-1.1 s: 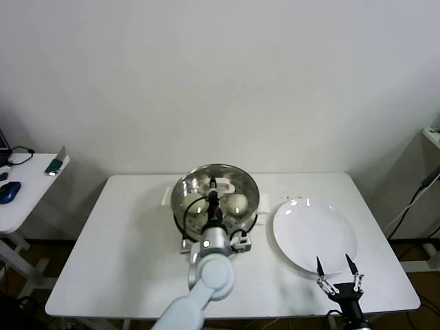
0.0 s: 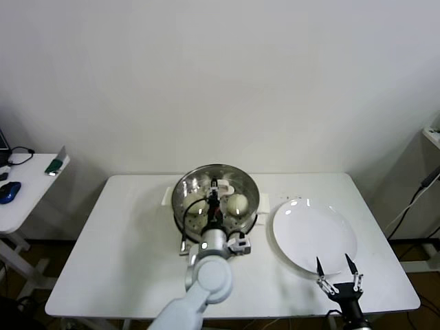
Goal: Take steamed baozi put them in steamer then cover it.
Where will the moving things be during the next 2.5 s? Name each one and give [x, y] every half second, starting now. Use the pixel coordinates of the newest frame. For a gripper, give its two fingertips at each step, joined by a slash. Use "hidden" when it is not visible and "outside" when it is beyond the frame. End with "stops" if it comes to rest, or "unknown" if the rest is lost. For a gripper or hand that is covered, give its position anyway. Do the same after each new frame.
robot's left gripper: [214, 177]/[215, 182] [204, 174]/[211, 192] [144, 182]/[168, 197] [113, 213]/[143, 220] [100, 243]/[131, 244] [99, 250]/[130, 250]
robot's right gripper: [346, 255]/[317, 257] [344, 256]/[315, 257] [348, 249]/[318, 249] [348, 248]/[319, 248] [343, 250]/[314, 250] [342, 252]/[313, 252]

